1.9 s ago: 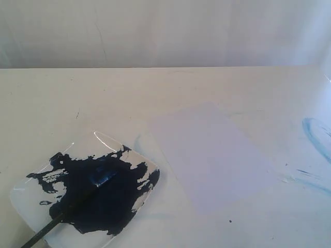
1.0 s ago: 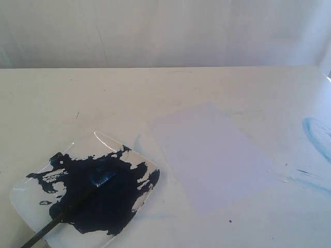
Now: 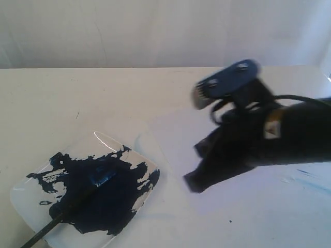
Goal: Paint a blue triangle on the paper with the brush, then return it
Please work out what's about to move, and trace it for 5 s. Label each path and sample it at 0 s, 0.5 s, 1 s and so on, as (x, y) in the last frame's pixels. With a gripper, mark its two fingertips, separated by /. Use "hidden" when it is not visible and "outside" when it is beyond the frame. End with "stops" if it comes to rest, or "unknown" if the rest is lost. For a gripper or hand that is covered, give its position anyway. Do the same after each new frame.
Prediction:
robot's right gripper: (196, 150)/(197, 150) (74, 213)/(74, 213) (36, 236)/(36, 236) (40, 229)/(40, 228) (45, 234)/(36, 213) (48, 233)/(39, 213) outside/(26, 228) (48, 237)/(40, 221) (42, 236)/(35, 219) (44, 235)/(37, 219) (49, 234)/(43, 220)

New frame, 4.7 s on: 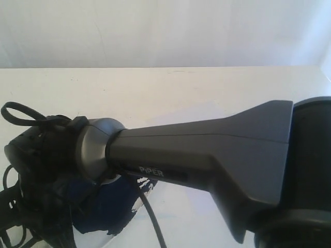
black paintbrush: (56, 221) (55, 222) (55, 222) (54, 213) (51, 191) (48, 169) (35, 137) (29, 105) (48, 77) (53, 84) (58, 96)
robot's right gripper: (47, 234)/(39, 217) (50, 235)/(44, 221) (50, 234)/(43, 220) (55, 233)/(49, 222) (52, 230)/(49, 223) (43, 178)/(41, 171) (29, 137)/(31, 130) outside (34, 75)/(36, 70) (52, 104)/(54, 99) (58, 120)/(60, 115)

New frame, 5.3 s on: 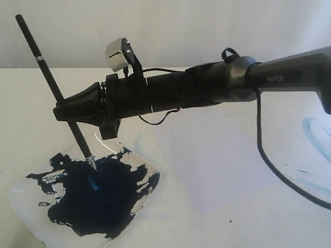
black paintbrush: (59, 97) (63, 80) (82, 65) (138, 29) (215, 45) (230, 58) (225, 48) (219, 34) (231, 18) (228, 11) (209, 29)
robot's right gripper: (56, 114)/(58, 109) (58, 98)/(60, 93) (67, 99)/(69, 94) (120, 10)/(122, 5) (218, 29)/(221, 25) (219, 51)/(222, 47) (219, 47)/(222, 43) (207, 6)/(210, 3) outside outside (196, 6)/(201, 3)

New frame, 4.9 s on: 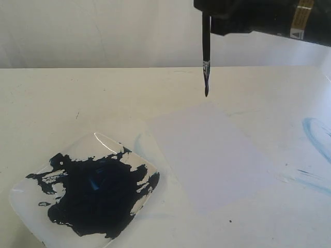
black paintbrush: (206, 26) (222, 42) (221, 55) (219, 62) (219, 66) (218, 64) (217, 61) (211, 61) (207, 59) (203, 61) (199, 66)
robot's left gripper: outside outside outside outside outside/(2, 53) (144, 101)/(145, 101) (155, 122)/(156, 122) (155, 129)/(156, 129) stops
robot's right gripper: outside (214, 20)/(217, 17) (214, 35)/(216, 33) (213, 49)/(216, 47) (213, 50)/(216, 48) (211, 57)/(214, 54) (211, 57)/(214, 54) (204, 62)/(207, 59) (202, 63)/(205, 60) (195, 69)/(199, 66) (194, 71)/(197, 68)

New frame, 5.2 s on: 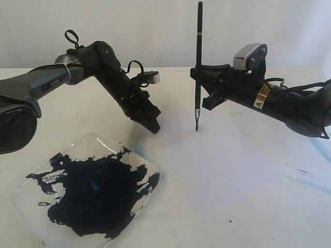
black paintbrush: (199, 66) (200, 65) (202, 63) (202, 63) (201, 65) (198, 69) (194, 74) (191, 78) (189, 81) (188, 84) (181, 89)
robot's right gripper: (193, 72)/(197, 69) (192, 74)/(195, 71) (197, 66)/(201, 64) (197, 67)/(200, 65) (196, 69)/(199, 67) (193, 74)/(196, 71) (189, 81)/(192, 78) (186, 85)/(189, 83) (184, 90)/(187, 87) (183, 92)/(186, 89) (174, 96)/(177, 93)

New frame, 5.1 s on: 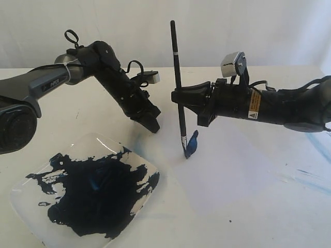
black paintbrush: (179, 89) (178, 88) (182, 68) (213, 49) (238, 53) (216, 59) (215, 63) (214, 63) (214, 67) (213, 71) (212, 74)
robot's right gripper: (174, 96)/(176, 94) (173, 95)/(175, 92) (174, 68)/(177, 66) (211, 26)/(215, 25) (243, 37)/(248, 37) (211, 56)/(216, 55) (210, 61)/(214, 61) (209, 61)/(213, 61) (209, 69)/(213, 69) (206, 74)/(210, 73) (207, 77)/(211, 76)

